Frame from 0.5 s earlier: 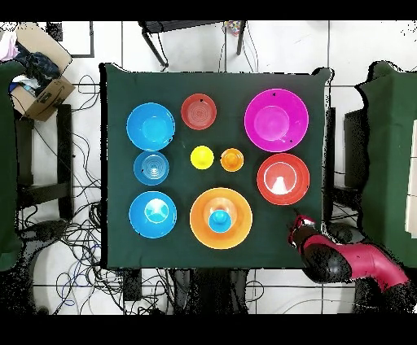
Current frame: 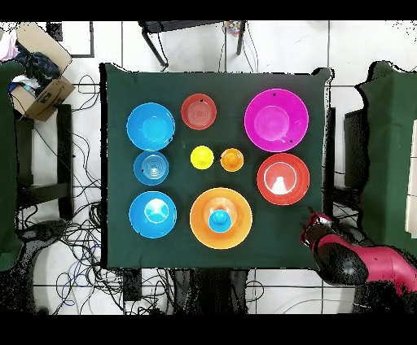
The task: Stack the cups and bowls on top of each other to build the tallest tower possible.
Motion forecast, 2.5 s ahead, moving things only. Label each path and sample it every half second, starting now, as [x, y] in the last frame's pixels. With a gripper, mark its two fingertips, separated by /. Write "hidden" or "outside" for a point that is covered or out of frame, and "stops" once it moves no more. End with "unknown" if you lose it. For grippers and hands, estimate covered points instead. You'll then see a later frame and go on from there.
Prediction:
gripper: [302, 220]/[307, 210] [303, 216]/[309, 206] [303, 214]/[309, 204] [300, 216]/[303, 205] [285, 216]/[286, 206] [272, 214]/[272, 204]

